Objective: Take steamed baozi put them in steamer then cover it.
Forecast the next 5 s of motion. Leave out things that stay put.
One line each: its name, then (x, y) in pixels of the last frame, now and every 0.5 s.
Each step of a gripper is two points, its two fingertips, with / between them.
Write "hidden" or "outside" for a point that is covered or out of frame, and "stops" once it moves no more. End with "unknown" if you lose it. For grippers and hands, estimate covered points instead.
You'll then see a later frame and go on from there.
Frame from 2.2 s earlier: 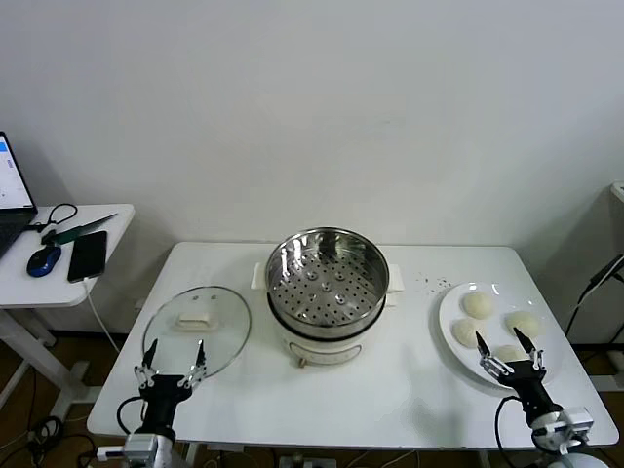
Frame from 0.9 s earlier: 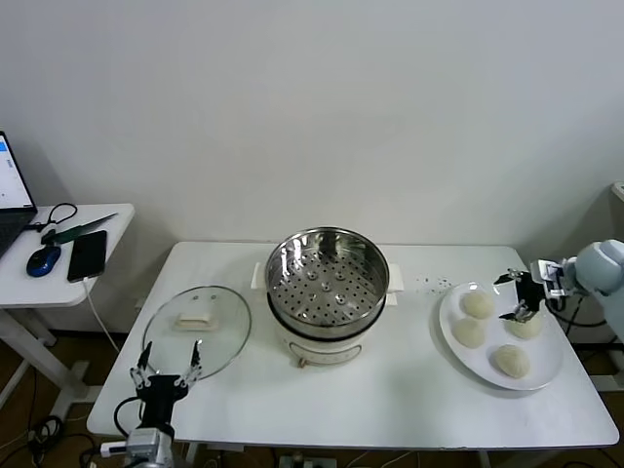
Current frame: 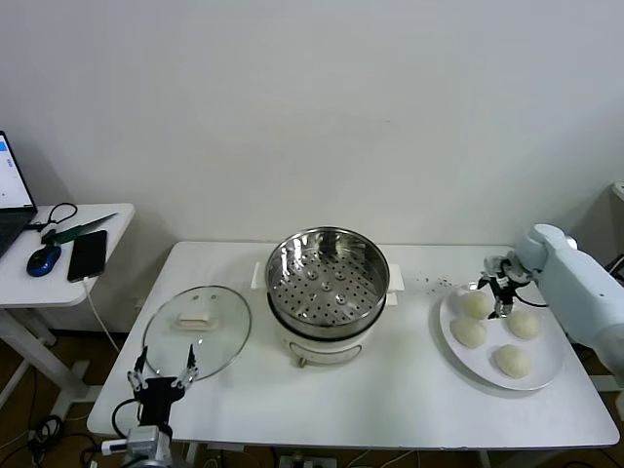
white baozi: (478, 304) (478, 304) (477, 287) (444, 242) (381, 223) (333, 242) (328, 258) stops
robot's left gripper: (152, 363)/(196, 361) (151, 365)/(195, 363) (150, 367)/(193, 365) (152, 367)/(195, 365) (153, 370)/(197, 368) (150, 372)/(195, 371) (150, 377)/(194, 375) (149, 379)/(193, 377) (152, 380)/(196, 379) (155, 378)/(200, 376) (150, 382)/(195, 380)
robot's right gripper: (479, 305)/(488, 335) (475, 308)/(484, 336) (478, 298)/(487, 324) (437, 237)/(453, 262) (355, 223)/(383, 240) (318, 255)/(349, 259) (314, 274)/(344, 275) (315, 273)/(349, 274) (346, 242)/(380, 254) (444, 259)/(460, 292) (473, 311)/(480, 344)

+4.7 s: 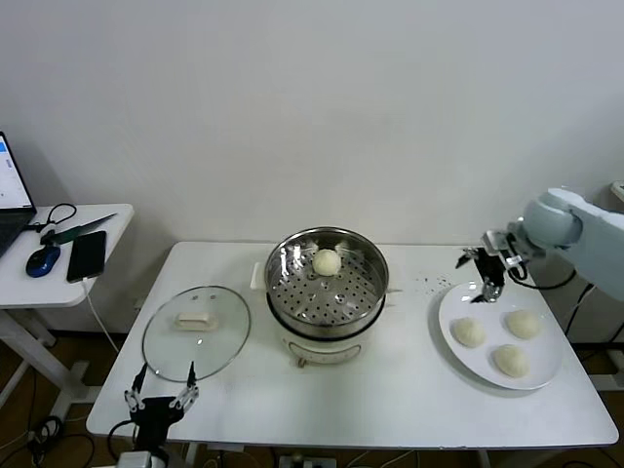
white baozi: (469, 332) (469, 332) (469, 332) (469, 332) (463, 297) (405, 239) (345, 248) (304, 275) (297, 289) stops
robot's right gripper: (462, 287)/(473, 321) (475, 322)/(481, 355) (469, 330)/(475, 362) (468, 334)/(473, 361) (467, 295)/(472, 322) (404, 235)/(408, 262) (333, 242)/(336, 270) (303, 276)/(307, 303) (297, 287)/(302, 316) (319, 271)/(326, 303) (412, 273)/(422, 307)

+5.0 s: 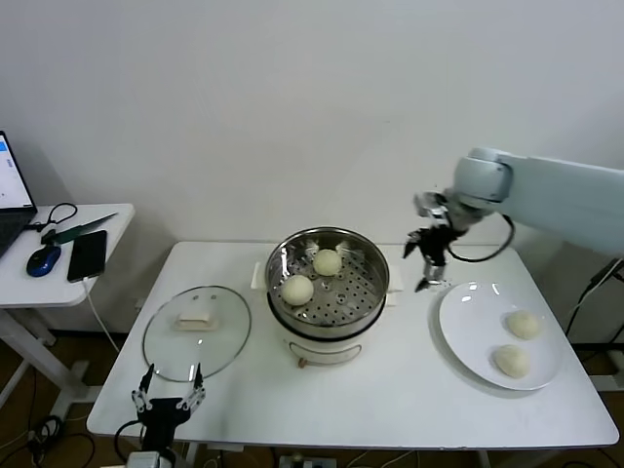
white baozi: (512, 361) (512, 361) (512, 361) (512, 361) (511, 360) (485, 305) (410, 275) (346, 260) (329, 300) (329, 309) (330, 309)
robot's left gripper: (159, 381)/(204, 380) (160, 385)/(204, 384) (162, 392)/(206, 391) (162, 396)/(206, 396) (161, 397)/(205, 397) (162, 397)/(206, 397) (161, 397)/(206, 397) (156, 387)/(201, 387) (151, 388)/(197, 387) (157, 388)/(202, 389) (157, 393)/(202, 393)
robot's right gripper: (412, 273)/(422, 307) (483, 330)/(492, 365) (507, 353)/(517, 387) (510, 357)/(520, 391) (508, 359)/(517, 388) (477, 306)/(493, 333) (395, 242)/(422, 260) (330, 271)/(362, 277) (315, 311)/(347, 310) (312, 323)/(349, 320) (319, 293)/(357, 296)

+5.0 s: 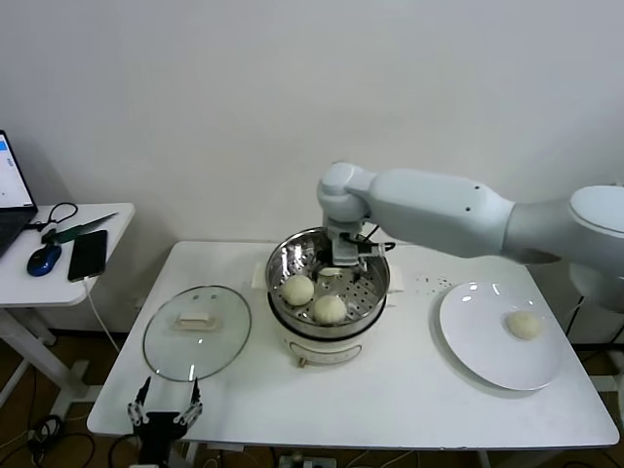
white baozi: (524, 325) (524, 325) (524, 325) (524, 325) (524, 325) (519, 318) (495, 282) (471, 247) (420, 237) (370, 253) (358, 276)
robot's left gripper: (157, 393)/(202, 393) (157, 393)/(203, 394) (154, 392)/(200, 393) (155, 391)/(201, 392) (154, 398)/(201, 399) (157, 399)/(203, 400) (160, 401)/(206, 403) (166, 398)/(212, 400) (175, 392)/(220, 394) (178, 388)/(223, 390) (173, 390)/(218, 391)
robot's right gripper: (319, 293)/(357, 296) (392, 245)/(418, 272) (474, 275)/(486, 307) (516, 309)/(524, 341) (525, 321)/(532, 352) (521, 327)/(529, 357) (521, 324)/(528, 350) (488, 266)/(494, 292) (415, 225)/(420, 252) (367, 253)/(374, 280) (356, 278)/(363, 304)

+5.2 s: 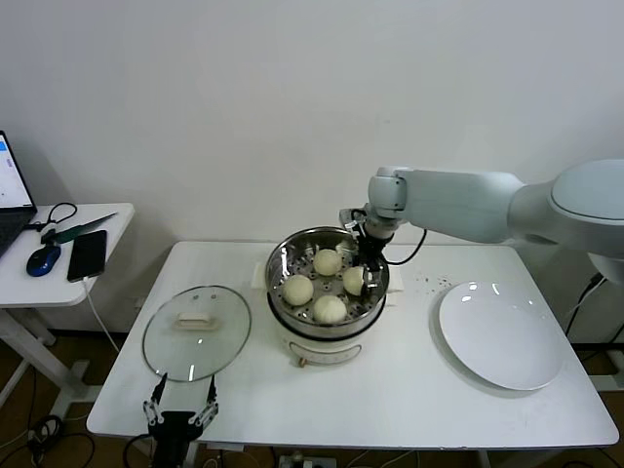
glass lid with white handle: (197, 332) (197, 332) (197, 332) (197, 332) (197, 332) (197, 332) (197, 332) (197, 332) (197, 332) (194, 330) (184, 323)
robot's left gripper: (173, 390)/(218, 391) (173, 391)/(218, 392) (166, 388)/(212, 389) (160, 382)/(206, 384) (151, 362)/(198, 367) (162, 335)/(192, 357) (191, 330)/(201, 354) (197, 321)/(202, 343) (197, 311)/(200, 333) (196, 308)/(199, 324) (200, 315)/(200, 319)
robot's right gripper: (357, 280)/(364, 306) (355, 275)/(363, 305) (359, 246)/(365, 279) (372, 221)/(362, 254) (404, 229)/(381, 254) (447, 262)/(417, 279) (473, 301)/(441, 313) (482, 313)/(450, 323) (483, 317)/(451, 327) (479, 321)/(447, 332) (477, 322)/(446, 334)

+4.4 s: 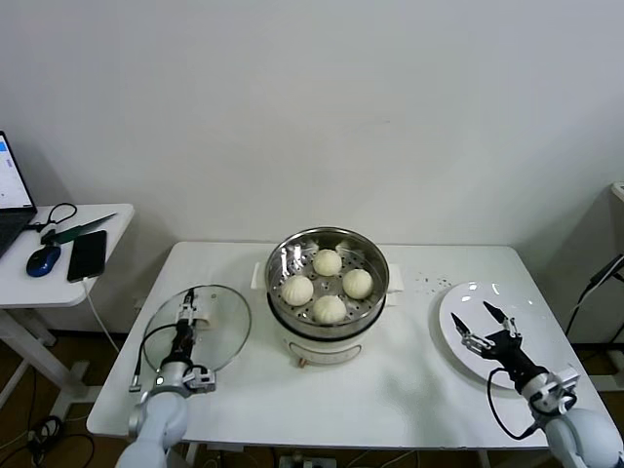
glass lid with white handle: (197, 331) (187, 325) (177, 318) (190, 299) (209, 277) (271, 264) (312, 269) (324, 273) stops
robot's left gripper: (195, 307)/(198, 327) (200, 314)/(201, 321) (188, 307)/(189, 309) (160, 286)/(161, 288) (190, 256)/(191, 259) (267, 243)/(267, 245) (317, 249)/(317, 252) (333, 253)/(333, 256) (331, 255)/(331, 258) (331, 257)/(331, 260) (328, 251)/(328, 263)
robot's right gripper: (481, 321)/(449, 331) (477, 322)/(446, 333) (479, 320)/(448, 333) (482, 316)/(451, 331) (475, 313)/(446, 328) (482, 312)/(452, 327) (488, 316)/(458, 331) (490, 318)/(460, 332) stops

